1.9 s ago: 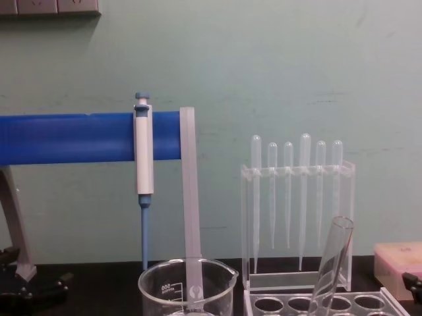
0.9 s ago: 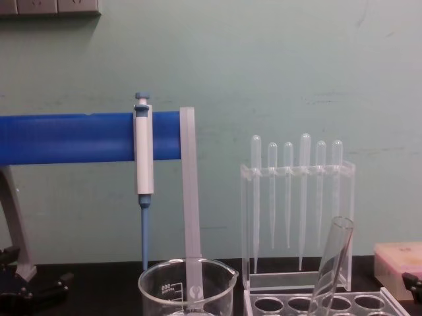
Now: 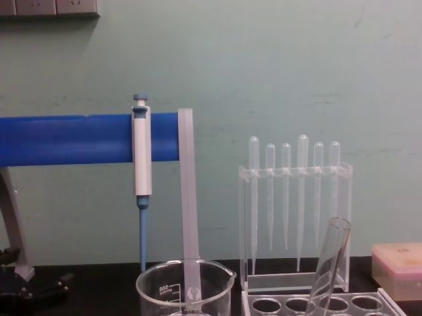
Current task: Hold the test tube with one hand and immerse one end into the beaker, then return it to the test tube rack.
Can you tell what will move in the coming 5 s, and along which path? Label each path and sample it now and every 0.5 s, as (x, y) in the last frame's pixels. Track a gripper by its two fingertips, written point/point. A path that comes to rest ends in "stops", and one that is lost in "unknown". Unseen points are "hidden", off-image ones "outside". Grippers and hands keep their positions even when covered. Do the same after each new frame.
glass test tube: (323, 296) (323, 296) (323, 296) (323, 296) (323, 296) (323, 296) (324, 294) (326, 289) (325, 263) (321, 226) (320, 202)
robot's right gripper: outside (409, 283)/outside (359, 303)/(376, 257) (324, 285)/(344, 244) (304, 280)/(326, 241) (299, 279)/(321, 241) (304, 268)/(316, 247) (311, 261)/(316, 252) (311, 242)/(316, 233) (305, 181)/(310, 176) (303, 156)/(308, 151)

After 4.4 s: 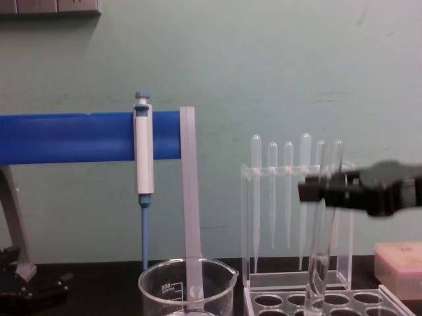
glass test tube: (321, 230) (320, 207) (319, 193) (318, 194) (318, 194) (318, 194) (318, 194) (318, 192) (318, 186) (268, 189) (218, 191)
robot's right gripper: (305, 201)/(310, 195) (304, 158)/(309, 153) (300, 153)/(306, 148) (300, 153)/(305, 149) (300, 154)/(306, 150) (300, 155)/(305, 150) (300, 155)/(305, 150) (300, 155)/(306, 150) (300, 151)/(305, 147) (195, 88)/(200, 86) (182, 129)/(188, 125)

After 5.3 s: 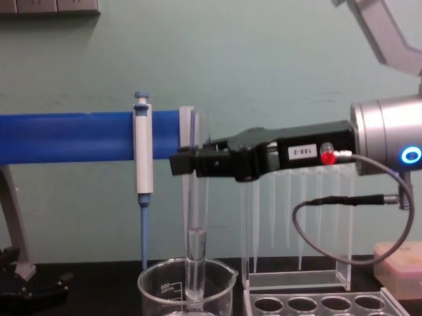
glass test tube: (198, 205) (198, 231) (199, 248) (196, 255) (193, 266) stops
robot's right gripper: (177, 163)/(183, 158) (177, 199)/(183, 191) (177, 217)/(184, 208) (175, 224)/(181, 214) (170, 238)/(177, 228) stops

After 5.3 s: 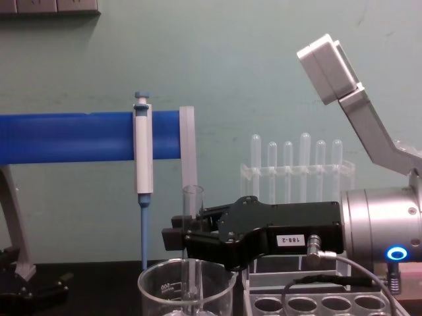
glass test tube: (193, 267) (193, 267) (193, 259) (196, 233) (213, 186) (254, 166) (306, 190) (330, 216) (334, 231) (330, 237) (327, 248)
robot's right gripper: (170, 238)/(177, 228) (170, 238)/(177, 228) (169, 236)/(175, 226) (175, 199)/(181, 191) (186, 148)/(192, 140) (229, 111)/(235, 104) (294, 147)/(298, 138) (310, 179)/(315, 169) (317, 196)/(322, 185) (312, 196)/(316, 186) (309, 208)/(313, 198)

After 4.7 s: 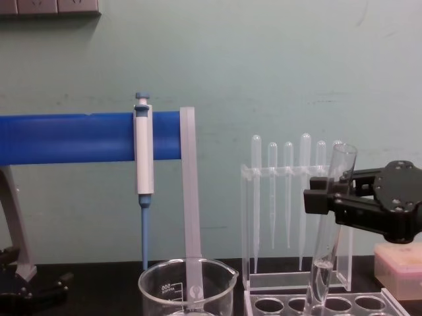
glass test tube: (328, 240) (327, 254) (327, 270) (327, 281) (323, 287) (318, 294) stops
robot's right gripper: (310, 201)/(315, 191) (310, 215)/(314, 205) (311, 240)/(315, 230) (313, 250)/(317, 239) (313, 260)/(317, 248) (315, 265)/(319, 253) (309, 274)/(319, 243) (304, 237)/(324, 188) (359, 166)/(408, 140) (357, 228)/(410, 211) (355, 227)/(408, 210)

